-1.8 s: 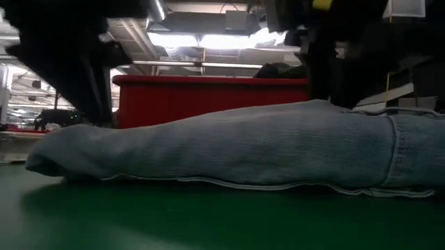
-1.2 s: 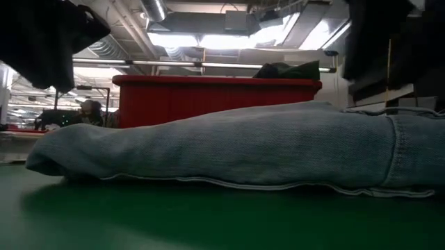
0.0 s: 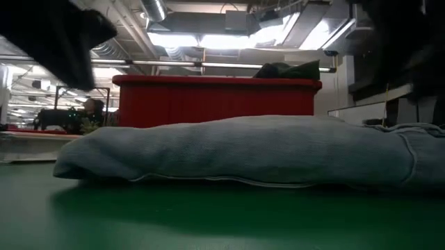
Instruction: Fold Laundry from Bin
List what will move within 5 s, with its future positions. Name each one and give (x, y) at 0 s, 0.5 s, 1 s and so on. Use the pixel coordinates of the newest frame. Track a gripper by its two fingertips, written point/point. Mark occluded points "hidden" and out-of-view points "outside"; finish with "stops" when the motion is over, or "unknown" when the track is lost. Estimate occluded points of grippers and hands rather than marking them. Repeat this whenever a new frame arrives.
light blue jeans: (273, 153) (273, 153) (273, 153) (273, 153) (273, 153) (273, 153) (273, 153) (271, 153) (261, 152) (256, 152) (253, 151)
left gripper: (81, 90)/(92, 89) (150, 94)/(158, 94) (184, 117)/(192, 118) (180, 135)/(186, 132) (175, 107)/(181, 105) (172, 68)/(179, 67) (147, 98)/(159, 97) (126, 137)/(141, 136) (136, 150)/(151, 149) (154, 155)/(164, 154) (157, 139)/(165, 139)
right gripper: (377, 85)/(410, 99) (325, 79)/(343, 89) (318, 119)/(338, 124) (321, 136)/(341, 140) (324, 120)/(343, 126) (327, 98)/(346, 107) (317, 106)/(337, 115) (304, 121)/(324, 130) (292, 135)/(307, 138) (283, 140)/(293, 142) (275, 139)/(282, 141)

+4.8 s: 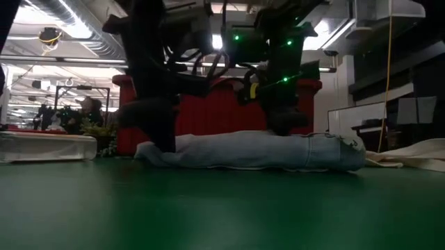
light blue jeans: (254, 151) (252, 151) (249, 150) (242, 146) (219, 145) (206, 144) (209, 146) (238, 150) (309, 151) stops
left gripper: (167, 154)/(175, 153) (142, 117)/(150, 117) (117, 80)/(126, 80) (96, 41)/(105, 40) outside outside outside outside outside outside outside
right gripper: (278, 140)/(285, 142) (271, 138)/(277, 139) (263, 135)/(269, 136) (253, 123)/(259, 125) (261, 121)/(266, 124) (244, 110)/(248, 115) (181, 97)/(188, 99) (235, 144)/(241, 147) (287, 131)/(293, 134) (289, 72)/(293, 77) (298, 52)/(301, 55)

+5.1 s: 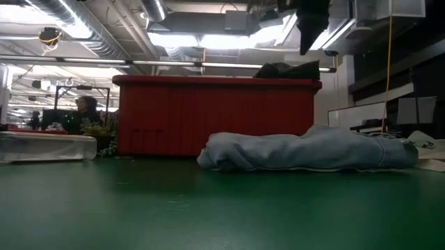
right gripper: (301, 53)/(304, 56) (296, 64)/(299, 68) (295, 74)/(300, 77) (294, 73)/(298, 75) outside outside outside outside (309, 81)/(313, 85) stops

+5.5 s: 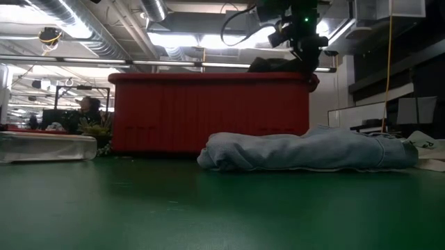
dark green garment: (275, 89) (275, 89) (276, 89) (274, 80) (272, 70) (271, 56) (273, 43) (281, 36) (284, 35) (287, 33) (290, 33)
right gripper: (306, 78)/(309, 83) (304, 73)/(307, 76) (301, 67)/(305, 68) outside outside outside outside outside outside outside outside

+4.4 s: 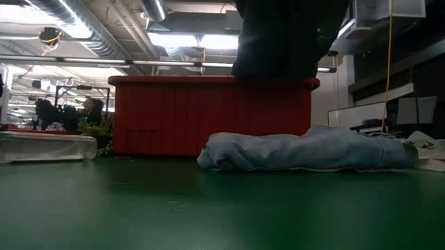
dark green garment: (286, 33) (289, 33) (292, 33) (296, 44) (311, 49) (327, 80) (323, 89) (254, 108) (235, 108) (209, 111) (165, 112)
right gripper: outside outside outside outside outside outside outside outside (316, 15)/(321, 19) (282, 54)/(286, 59) (258, 63)/(264, 69)

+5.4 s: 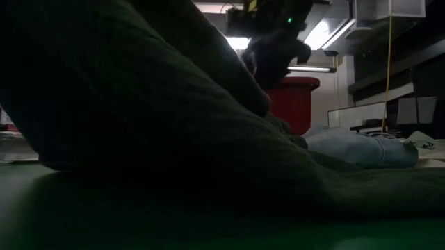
dark green garment: (150, 114) (149, 116) (147, 114) (145, 104) (145, 81) (152, 93) (174, 106) stops
left gripper: outside outside outside outside outside outside outside outside outside (9, 166)/(16, 154) (29, 162)/(35, 156)
right gripper: (249, 85)/(260, 93) (249, 96)/(259, 104) (254, 79)/(263, 85) (268, 19)/(275, 22) outside outside outside outside outside outside outside

